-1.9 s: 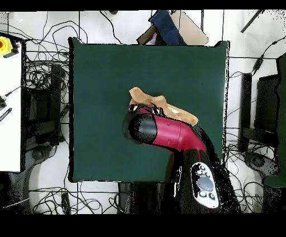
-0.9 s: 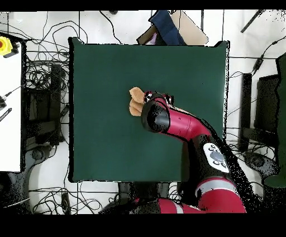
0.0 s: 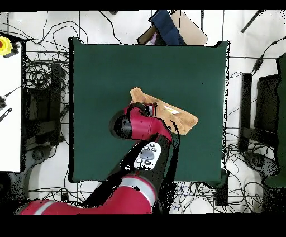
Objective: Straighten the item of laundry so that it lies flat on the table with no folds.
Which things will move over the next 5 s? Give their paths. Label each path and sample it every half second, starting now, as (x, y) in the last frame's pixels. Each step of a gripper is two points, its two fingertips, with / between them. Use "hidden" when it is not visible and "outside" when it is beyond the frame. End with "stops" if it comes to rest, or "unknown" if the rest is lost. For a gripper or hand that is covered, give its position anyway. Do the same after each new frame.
tan towel: (162, 113) (163, 114) (163, 114) (163, 115) (163, 115) (158, 117) (154, 125) (155, 128) (154, 132) (153, 137) (153, 138)
robot gripper: (152, 106)/(155, 108) (164, 107)/(166, 109) (168, 108)/(170, 110) (164, 107)/(165, 110) (157, 111)/(159, 114) (144, 129)/(146, 132) (145, 147)/(147, 149) (153, 153)/(159, 157) (150, 161)/(159, 167) (132, 172)/(142, 177) (126, 167)/(136, 173)

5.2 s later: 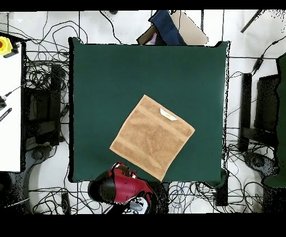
tan towel: (153, 138) (153, 138) (153, 138) (153, 137) (153, 136) (153, 136) (153, 136) (154, 134) (154, 127) (154, 127) (153, 124)
robot gripper: (126, 164)/(135, 170) (132, 138)/(142, 144) (139, 125)/(149, 131) (141, 122)/(151, 127) (141, 122)/(151, 126) (142, 121)/(152, 125) (142, 120)/(152, 124) (143, 118)/(153, 121) (149, 111)/(153, 113) (145, 112)/(150, 114) (144, 109)/(148, 110)

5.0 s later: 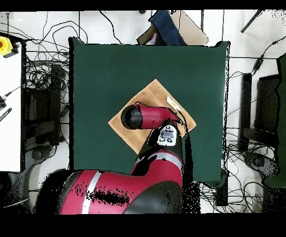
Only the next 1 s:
robot gripper: (143, 108)/(148, 110) (141, 104)/(146, 106) (134, 98)/(139, 100)

